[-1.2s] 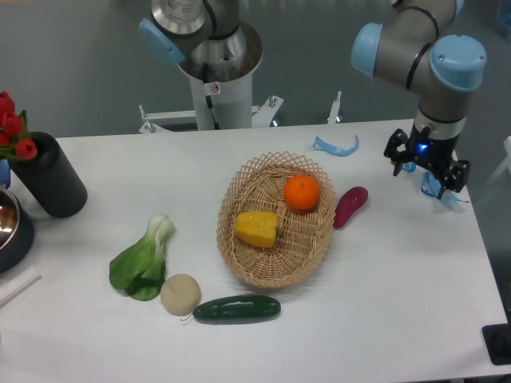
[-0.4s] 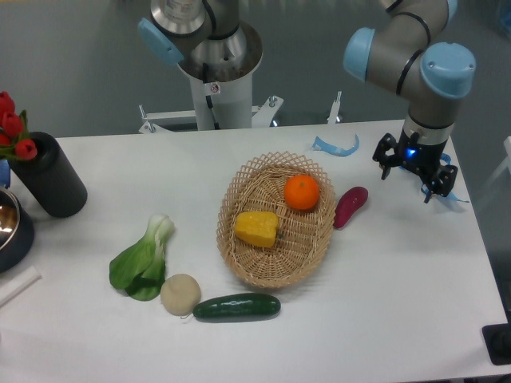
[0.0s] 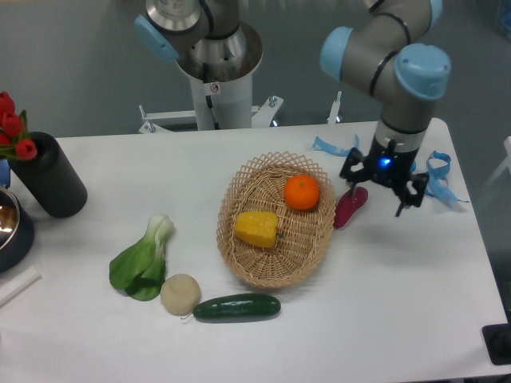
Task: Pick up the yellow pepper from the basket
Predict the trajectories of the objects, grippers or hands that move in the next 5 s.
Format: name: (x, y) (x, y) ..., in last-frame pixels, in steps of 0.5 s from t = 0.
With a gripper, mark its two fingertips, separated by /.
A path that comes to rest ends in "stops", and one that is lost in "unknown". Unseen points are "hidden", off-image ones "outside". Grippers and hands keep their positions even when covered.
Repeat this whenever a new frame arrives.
yellow bell pepper: (256, 229) (256, 229) (256, 229) (256, 229) (256, 229) (256, 229) (256, 229) (265, 229) (283, 228) (302, 228) (332, 229)
gripper: (400, 209)/(357, 193) (342, 243)/(298, 224) (310, 250)/(275, 222) (291, 250)/(271, 215) (274, 243)/(266, 206) (269, 243)/(263, 205) (268, 246)/(263, 208) (267, 243)/(263, 218) (270, 242)/(266, 228) (288, 237)/(278, 224) (367, 229)/(350, 220)

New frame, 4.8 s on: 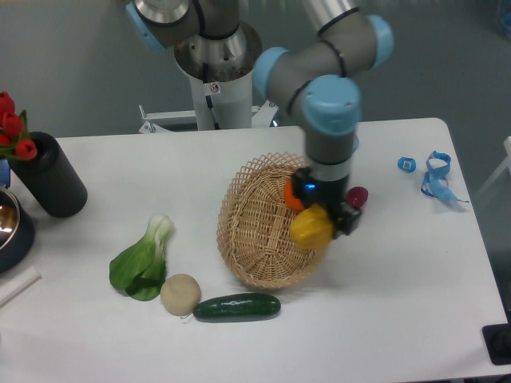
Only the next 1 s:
yellow bell pepper: (312, 227) (357, 232) (403, 236)
gripper: (331, 231)/(317, 221) (388, 229)/(368, 220) (428, 240)/(406, 233)

